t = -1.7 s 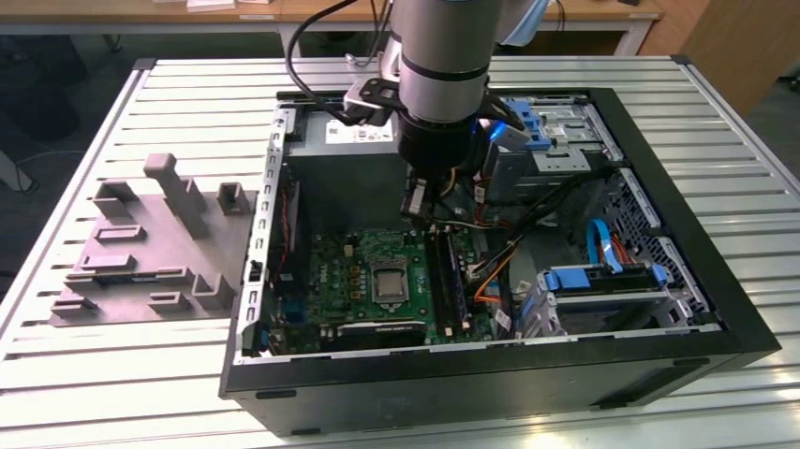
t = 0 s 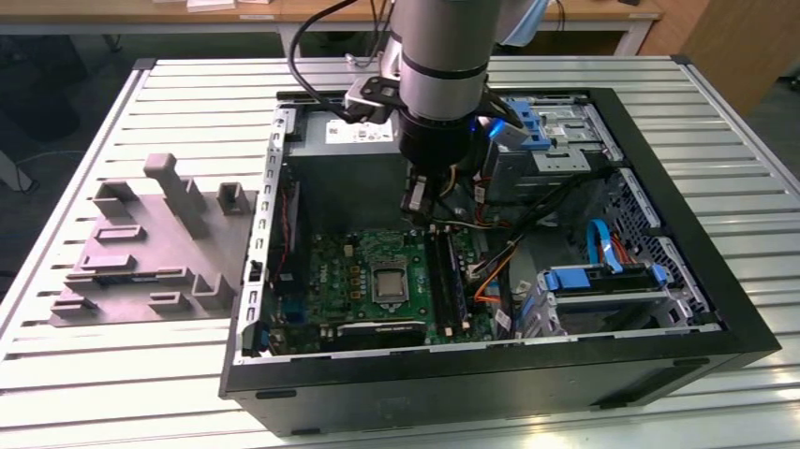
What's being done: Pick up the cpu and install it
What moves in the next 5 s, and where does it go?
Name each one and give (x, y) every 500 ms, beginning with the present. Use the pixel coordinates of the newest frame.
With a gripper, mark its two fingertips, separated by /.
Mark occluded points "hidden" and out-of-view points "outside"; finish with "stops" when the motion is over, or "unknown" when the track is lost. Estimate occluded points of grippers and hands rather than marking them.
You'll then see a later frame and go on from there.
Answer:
gripper: (425, 225)/(425, 226) (421, 226)/(421, 227) (422, 232)/(421, 232) (421, 236)/(421, 236) (420, 238)/(420, 239) (420, 239)/(420, 239) (420, 239)/(420, 239) (420, 239)/(420, 239) (420, 242)/(420, 243) stops

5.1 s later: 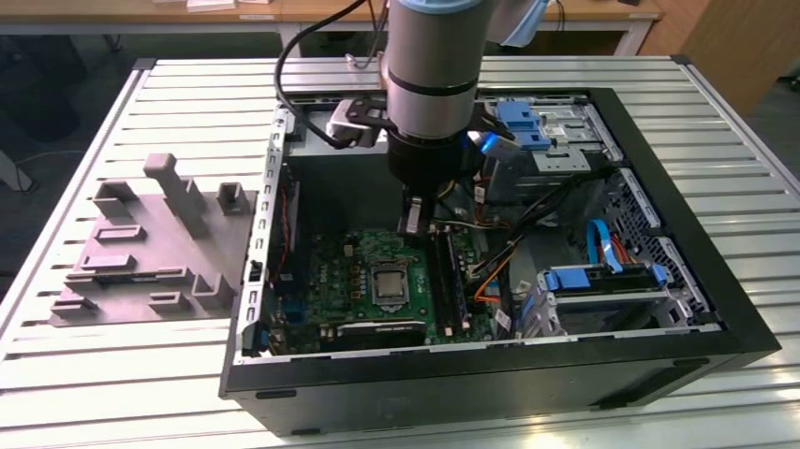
gripper: (420, 247)/(420, 248) (420, 253)/(420, 253) (420, 257)/(420, 257) (421, 259)/(421, 259) (419, 263)/(419, 263) (419, 266)/(419, 267) (419, 271)/(419, 271) (420, 277)/(420, 277) (420, 282)/(420, 282) (421, 287)/(421, 287) (421, 291)/(421, 292)

